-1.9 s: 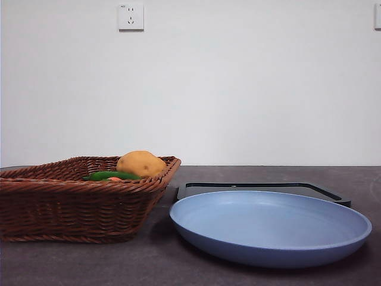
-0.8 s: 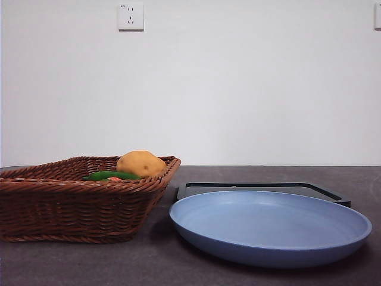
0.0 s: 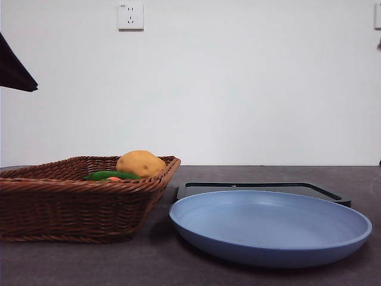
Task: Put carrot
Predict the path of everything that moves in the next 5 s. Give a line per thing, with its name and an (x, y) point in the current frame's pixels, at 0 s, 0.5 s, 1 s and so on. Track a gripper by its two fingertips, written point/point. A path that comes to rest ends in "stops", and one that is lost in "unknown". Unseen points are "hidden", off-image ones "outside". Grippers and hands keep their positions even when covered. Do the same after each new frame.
toy carrot with green leaves: (106, 188) (106, 188) (106, 188) (106, 188) (106, 188) (99, 188) (131, 106) (195, 112) (239, 142) (257, 170) (255, 169)
blue plate: (270, 228) (270, 228) (274, 206) (276, 186) (276, 179) (276, 180) (276, 180) (275, 178) (273, 176) (281, 190) (270, 180)
left gripper: (37, 88)/(0, 104) (62, 68)/(43, 91) (79, 82)/(48, 110) (103, 123)/(63, 149) (119, 172)/(76, 185) (115, 181)/(83, 186) (140, 85)/(115, 101) (213, 91)/(190, 99) (261, 126)/(237, 126) (266, 94)/(235, 103) outside
right gripper: outside (333, 201)/(370, 225) (344, 197)/(363, 213) (349, 189)/(358, 199) (348, 183)/(357, 192) (348, 183)/(357, 192) (348, 183)/(357, 192) (347, 182)/(356, 191) (345, 180)/(354, 189) (357, 189)/(366, 198) (334, 176)/(341, 180)

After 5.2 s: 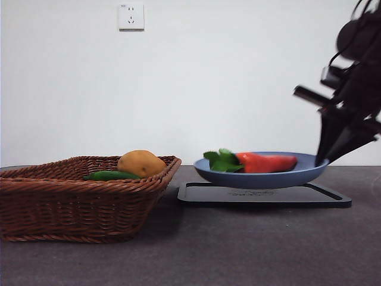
toy carrot with green leaves: (251, 163) (243, 178) stops
blue plate: (261, 170) (251, 187) stops
left gripper: outside outside outside (74, 39)/(34, 23) (22, 63)/(7, 81) outside outside outside outside outside outside
right gripper: (317, 166)/(323, 167) (302, 158)/(313, 163) (308, 86)/(333, 72) (323, 54)/(357, 1) (351, 79)/(356, 3) (358, 85)/(355, 4) (358, 85)/(355, 4) (358, 85)/(355, 4) (358, 85)/(355, 4) outside outside

